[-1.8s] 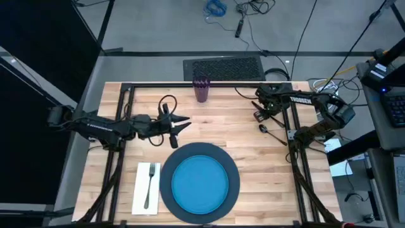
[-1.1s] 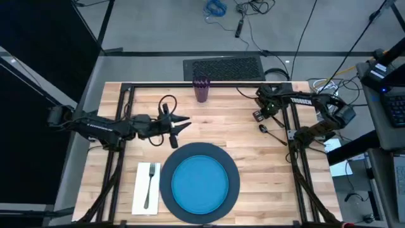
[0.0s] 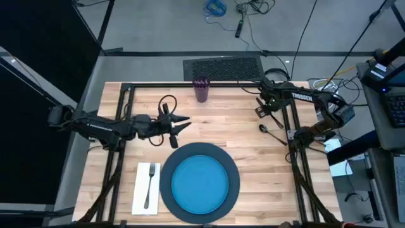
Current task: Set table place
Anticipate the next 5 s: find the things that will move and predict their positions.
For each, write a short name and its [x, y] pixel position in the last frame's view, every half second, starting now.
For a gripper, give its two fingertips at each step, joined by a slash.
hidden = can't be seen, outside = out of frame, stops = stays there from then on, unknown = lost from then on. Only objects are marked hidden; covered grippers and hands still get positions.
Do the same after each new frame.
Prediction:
metal table knife: [270, 113] [269, 113] [266, 112] [255, 116] [244, 129] [242, 147] [245, 165] [243, 175] stops
left gripper: [190, 118]/[192, 122] [190, 118]/[192, 122] [190, 118]/[192, 122] [190, 118]/[192, 122] [191, 120]/[192, 125] [190, 121]/[191, 126] [190, 123]/[190, 128] [190, 126]/[190, 131] [189, 128]/[189, 133] [187, 128]/[187, 133] [184, 127]/[185, 133]
right gripper: [268, 113]/[270, 111] [267, 113]/[270, 111] [264, 111]/[267, 110] [253, 115]/[256, 114] [243, 129]/[245, 127] [240, 147]/[243, 146] [243, 165]/[246, 164] [242, 175]/[244, 174] [240, 175]/[243, 175] [240, 173]/[245, 172] [240, 170]/[246, 169]

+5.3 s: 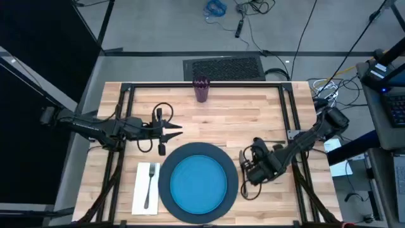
metal spoon: [268, 141] [268, 141] [268, 141] [268, 141] [268, 141] [268, 141] [268, 141] [268, 141] [268, 141] [266, 143] [264, 151]
left gripper: [183, 127]/[184, 132] [183, 125]/[184, 130] [183, 121]/[184, 126] [181, 114]/[183, 119] [180, 110]/[182, 116] stops
right gripper: [240, 168]/[247, 168] [252, 154]/[258, 151] [264, 144]/[267, 139] [267, 142]/[269, 137] [266, 143]/[268, 138] [266, 144]/[268, 138] [266, 144]/[268, 139] [266, 144]/[267, 139] [266, 143]/[267, 140] [265, 144]/[266, 141] [262, 152]/[264, 150]

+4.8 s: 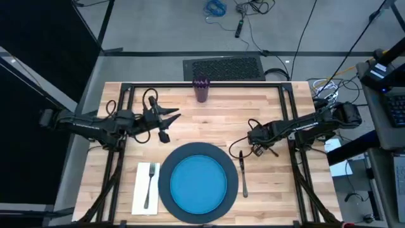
metal spoon: [265, 145] [263, 161] [260, 167] [258, 172] stops
left gripper: [179, 109]/[182, 114] [179, 109]/[182, 114] [178, 111]/[180, 117] [177, 114]/[178, 119] [176, 115]/[177, 120] [175, 115]/[177, 120] [175, 115]/[177, 120] [170, 106]/[172, 110] [166, 89]/[169, 93] [172, 80]/[173, 85] [184, 80]/[184, 85]
right gripper: [263, 146]/[265, 144] [261, 161]/[263, 160] [259, 167]/[261, 166] [257, 172]/[259, 172] [256, 173]/[259, 173] [255, 174]/[259, 173] [249, 168]/[255, 167] [233, 145]/[237, 142] [220, 108]/[223, 103] [214, 87]/[216, 82] [206, 82]/[211, 81]

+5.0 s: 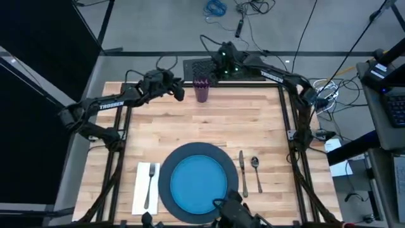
purple cup: [201, 89] [205, 89] [206, 91] [215, 98] [231, 122] [237, 131] [235, 134] stops
left gripper: [184, 80]/[184, 85] [184, 80]/[184, 85] [184, 80]/[185, 85] [188, 88]/[189, 91] [190, 100]/[192, 104] [188, 99]/[190, 102] [189, 98]/[191, 102] [189, 98]/[192, 102] [189, 98]/[192, 102] [189, 98]/[192, 102] [178, 100]/[181, 104]
right gripper: [206, 82]/[211, 81] [209, 84]/[212, 84] [210, 86]/[213, 87] [218, 93]/[220, 95] [232, 117]/[235, 118] [239, 127]/[242, 128] [238, 129]/[241, 131] [237, 128]/[241, 130] [235, 130]/[239, 130] [227, 127]/[234, 131] [236, 134]/[242, 140]

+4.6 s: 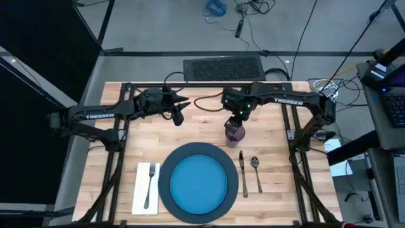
left gripper: [189, 98]/[192, 102] [176, 101]/[178, 105] [162, 103]/[164, 107] [158, 106]/[160, 110] [161, 108]/[163, 113] [162, 110]/[163, 114] [162, 110]/[163, 115] [163, 111]/[164, 115] [163, 111]/[164, 115] [163, 112]/[164, 116] [164, 115]/[165, 120]
right gripper: [225, 126]/[234, 131] [238, 137]/[245, 142] [251, 147]/[256, 154] [255, 144]/[256, 151] [252, 133]/[251, 139] [253, 124]/[251, 130] [250, 125]/[250, 131] [256, 122]/[256, 129] [257, 130]/[258, 137] [254, 142]/[256, 148] [254, 142]/[255, 149]

